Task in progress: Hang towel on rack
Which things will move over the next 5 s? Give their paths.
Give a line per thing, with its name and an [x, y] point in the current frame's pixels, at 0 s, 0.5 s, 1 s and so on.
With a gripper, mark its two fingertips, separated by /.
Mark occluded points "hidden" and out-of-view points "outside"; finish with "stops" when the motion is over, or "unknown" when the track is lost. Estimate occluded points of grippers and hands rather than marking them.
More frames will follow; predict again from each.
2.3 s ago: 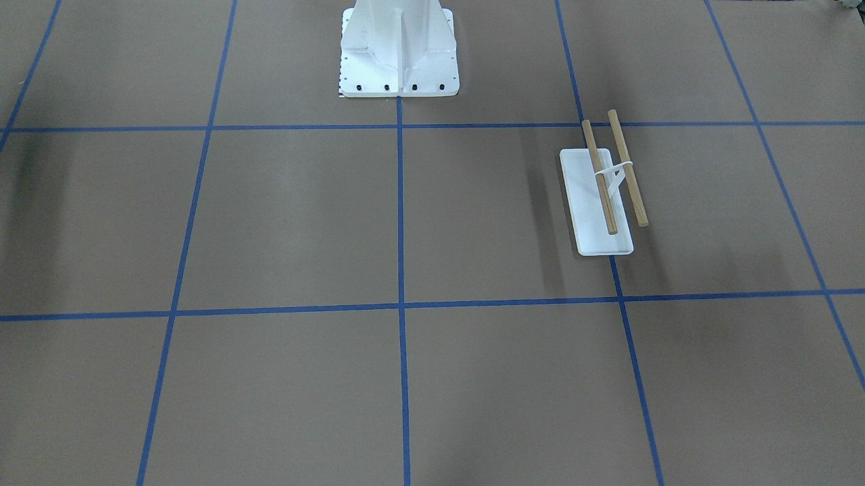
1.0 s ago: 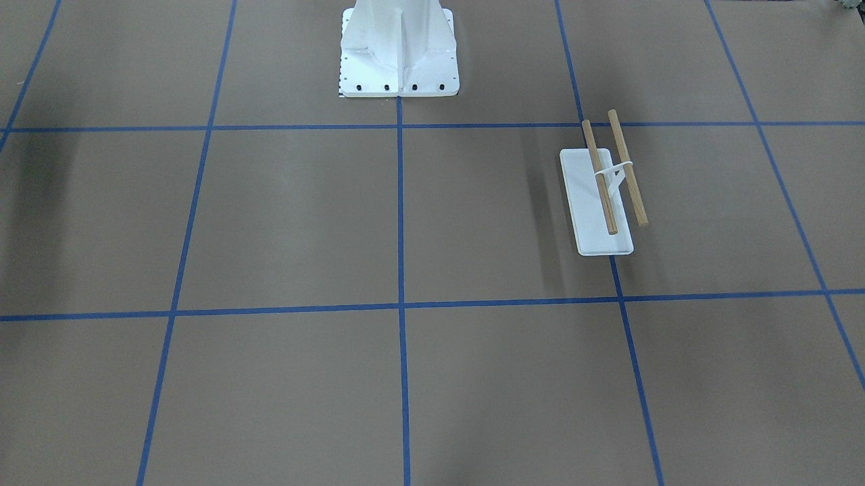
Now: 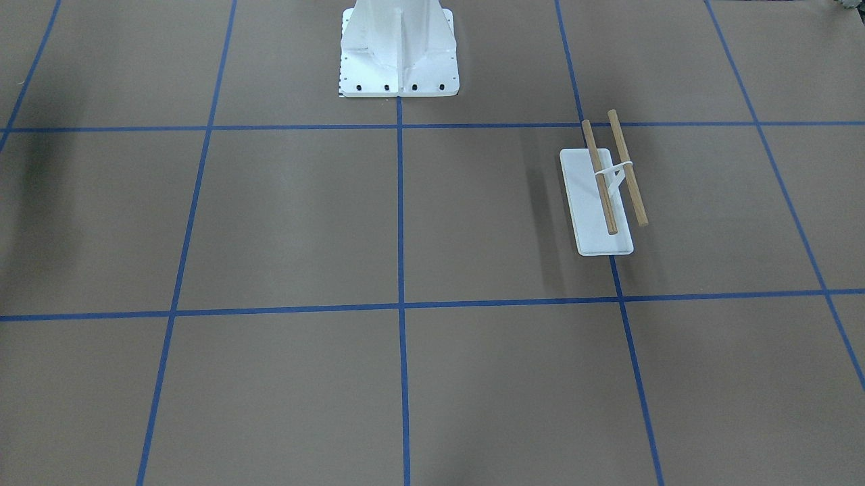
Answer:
blue towel: hidden hidden hidden hidden hidden hidden hidden hidden [25, 269] [147, 265] [269, 260]
robot's left gripper: outside outside outside outside outside outside outside outside outside [844, 211]/[792, 189] [711, 204]/[678, 196]
robot's right gripper: outside outside outside outside outside outside outside outside outside [84, 268]/[82, 269] [249, 235]/[248, 236]

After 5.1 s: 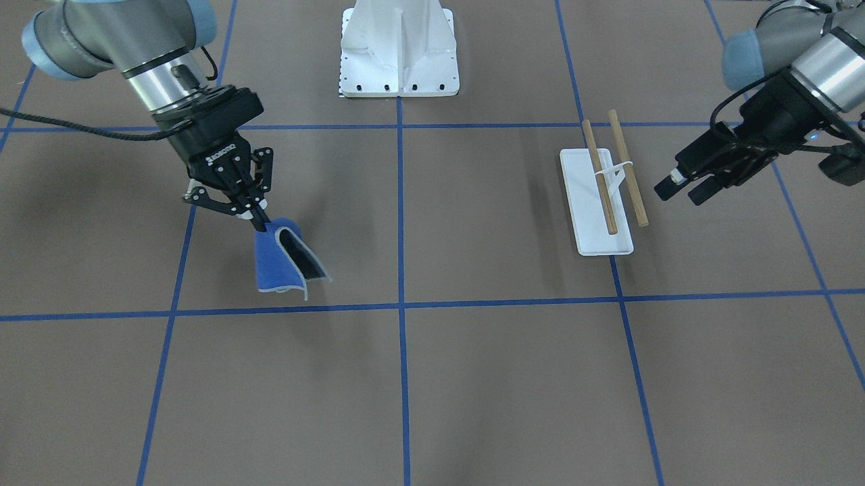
blue towel: [286, 259] [333, 235] [380, 211] [427, 187] [430, 187] [429, 189] [428, 189] [431, 189] [445, 192] [489, 208] [532, 225]
robot's left gripper: [693, 202]/[661, 196] [595, 192]/[564, 196] [518, 194]/[490, 207] [492, 187]/[465, 205] [473, 181]/[445, 198] [465, 179]/[439, 194] [448, 187]/[444, 190] [447, 189]/[446, 189] [456, 183]/[456, 184] [499, 182]/[499, 182] [558, 197]/[557, 197]
robot's right gripper: [267, 229]/[266, 230] [370, 183]/[369, 184] [397, 163]/[396, 164] [418, 155]/[417, 155] [422, 154]/[421, 155] [420, 157]/[419, 157] [416, 159]/[416, 159] [419, 155]/[417, 157] [418, 150]/[380, 173] [339, 195]/[284, 227] [242, 266]/[178, 292]

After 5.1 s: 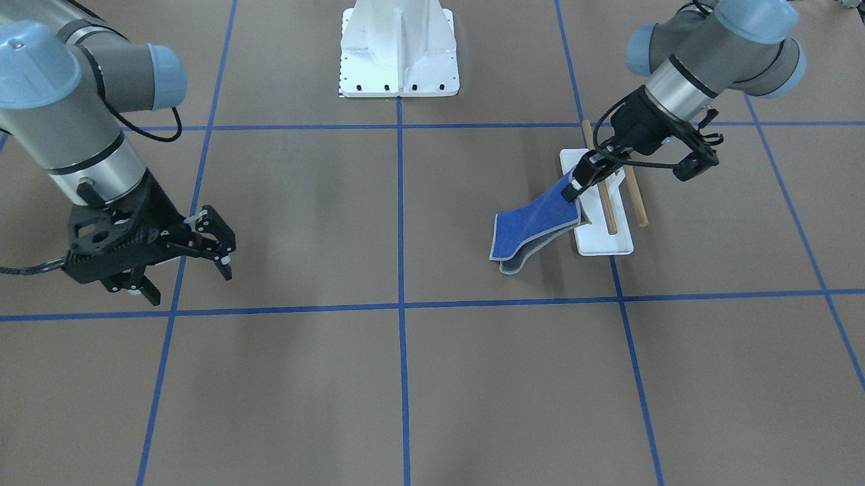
blue towel: [538, 227] [571, 220] [604, 212] [630, 207] [622, 210] [615, 213] [608, 216] stops
robot's left gripper: [567, 199]/[567, 199] [627, 204]/[626, 204] [672, 194]/[672, 194] [688, 192]/[687, 192] [703, 200]/[691, 201] [757, 205]/[721, 203] outside/[852, 191] outside outside outside outside
robot's right gripper: [229, 276]/[163, 299] [116, 318]/[43, 339] [9, 331]/outside outside outside outside outside outside stops

